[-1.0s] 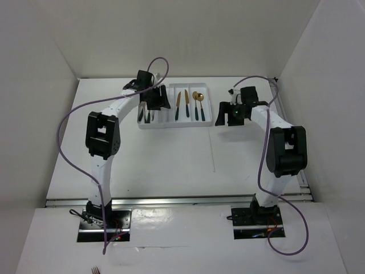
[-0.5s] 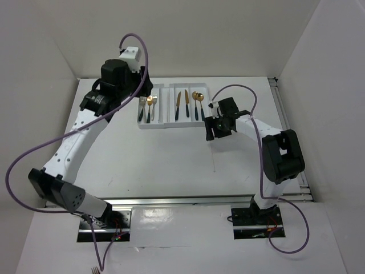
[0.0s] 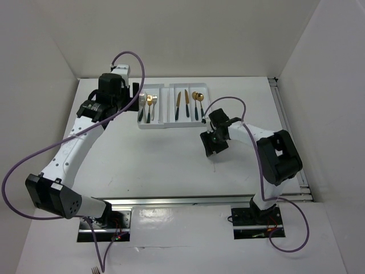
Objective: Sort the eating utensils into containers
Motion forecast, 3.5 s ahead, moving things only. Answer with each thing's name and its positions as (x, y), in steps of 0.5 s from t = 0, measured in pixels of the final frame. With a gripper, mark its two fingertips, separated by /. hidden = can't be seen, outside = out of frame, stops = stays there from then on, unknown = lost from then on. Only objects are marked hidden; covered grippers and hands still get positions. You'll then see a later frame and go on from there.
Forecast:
thin white chopstick: (212, 150) (210, 150) (206, 149) (185, 136) (161, 98) (169, 97) (167, 103) (166, 104)
robot's left gripper: (118, 100)/(137, 102) (112, 100)/(131, 100) (111, 101)/(130, 101) (112, 110)/(132, 110) (100, 110)/(121, 107) (94, 111)/(115, 107) (95, 113)/(115, 108) (100, 116)/(120, 112)
robot's right gripper: (207, 156)/(216, 152) (210, 159)/(211, 158) (207, 159)/(208, 159) (195, 153)/(195, 153) (165, 109)/(165, 108) (168, 103)/(168, 103) (167, 111)/(168, 111) (166, 109)/(170, 110)

